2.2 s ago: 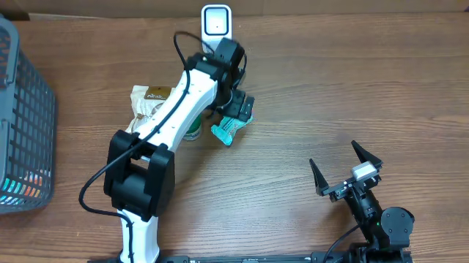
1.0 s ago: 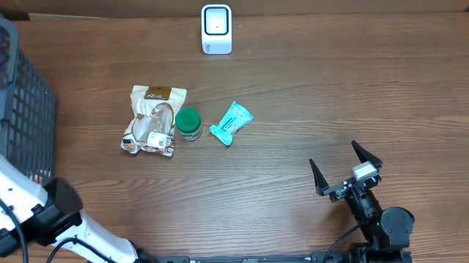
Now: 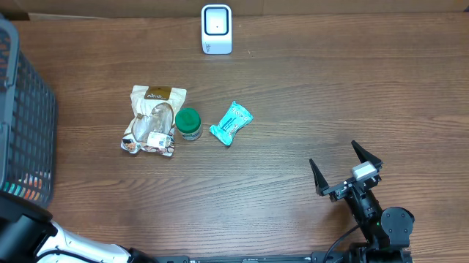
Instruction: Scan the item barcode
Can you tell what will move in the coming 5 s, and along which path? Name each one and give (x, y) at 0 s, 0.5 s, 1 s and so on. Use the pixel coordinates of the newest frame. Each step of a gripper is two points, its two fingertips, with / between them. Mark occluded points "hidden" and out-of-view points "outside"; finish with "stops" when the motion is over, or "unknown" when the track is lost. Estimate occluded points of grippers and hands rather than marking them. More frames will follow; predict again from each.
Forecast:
small teal tissue pack: (10, 188) (9, 192) hidden hidden (192, 83) (211, 109) stops
robot's left gripper: outside/(5, 167) (5, 204)/(22, 184) (7, 190)/(8, 189) (1, 55)/(2, 54) (199, 77)/(200, 77) (202, 100)/(223, 105) (174, 56)/(207, 59) outside/(16, 62) outside (13, 200)/(31, 173) (27, 193)/(27, 193)

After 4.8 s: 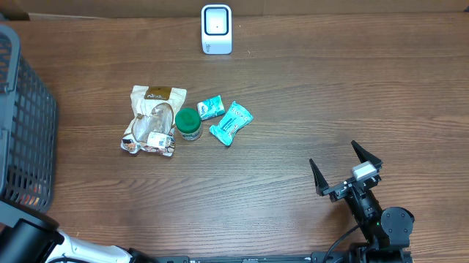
small orange tissue pack: (28, 194) hidden (191, 83) (211, 122) (220, 153) (219, 160) stops
robot's left gripper: (20, 201)/(33, 182) outside (102, 51)/(102, 51) (234, 122)/(234, 122) (222, 139)/(228, 141) (205, 103)/(238, 111) (110, 68)/(151, 64) (38, 68)/(81, 54) (28, 61)/(73, 47) stops

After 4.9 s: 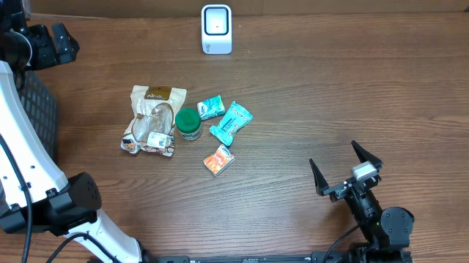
small orange tissue pack: (219, 160) (219, 160) (219, 160) (219, 160) (219, 160) (219, 160) (233, 162) (242, 157) (243, 156) (243, 156) (244, 152)
robot's right gripper: (313, 160)/(350, 142) (310, 162)/(346, 141) (295, 150)/(317, 131) (243, 133)/(263, 135) (211, 144)/(231, 145) (188, 152)/(199, 151) (213, 175)/(227, 175) (252, 144)/(269, 144) (264, 150)/(278, 150) (249, 160)/(262, 157) (254, 166)/(254, 166)

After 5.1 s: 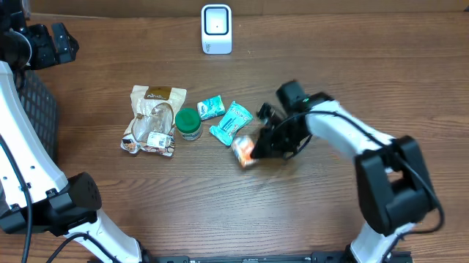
small orange tissue pack: (245, 151) (255, 107) (257, 115) hidden (221, 6) (221, 18) hidden (315, 82) (314, 98) (313, 119) (313, 119)
robot's right gripper: (254, 157)/(255, 157) (264, 111)/(264, 111) (260, 132)/(260, 132) (255, 29)/(255, 29) (229, 15)/(229, 14) (229, 24)/(230, 24) (233, 32)/(233, 32) (312, 70)/(312, 70) (308, 112)/(319, 116) (244, 101)/(273, 107) (215, 118)/(232, 120)

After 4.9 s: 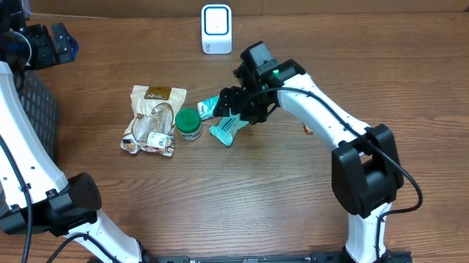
large teal wipes packet: (232, 123) (232, 123) (232, 123) (246, 122) (248, 123) (248, 128) (250, 124) (252, 120) (254, 117) (266, 107) (279, 98)
robot's right gripper: (216, 115)/(240, 118) (219, 115)/(224, 116) (212, 128)/(216, 128) (254, 130)/(265, 132) (258, 116)/(274, 118) (263, 123)/(263, 123) (267, 111)/(273, 111) (262, 124)/(283, 127) (266, 129)/(267, 129) (286, 106)/(286, 106) (302, 97)/(302, 97)

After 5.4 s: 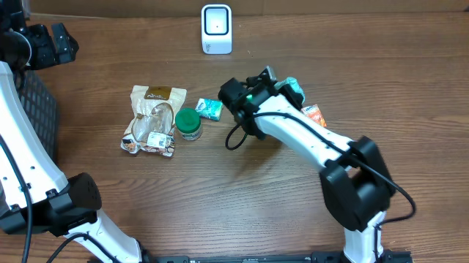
large teal wipes packet: (289, 91) (274, 104) (259, 117) (245, 130) (245, 130) (245, 130) (246, 131) (250, 136) (253, 140) stops
robot's right gripper: (300, 101)/(300, 101) (263, 129)/(265, 127) (247, 159)/(258, 143) (254, 115)/(291, 108) (257, 121)/(290, 116) (256, 126)/(286, 122) (247, 135)/(267, 133) (260, 142)/(260, 142) (262, 145)/(269, 133) (267, 135)/(296, 137) (267, 142)/(289, 146)

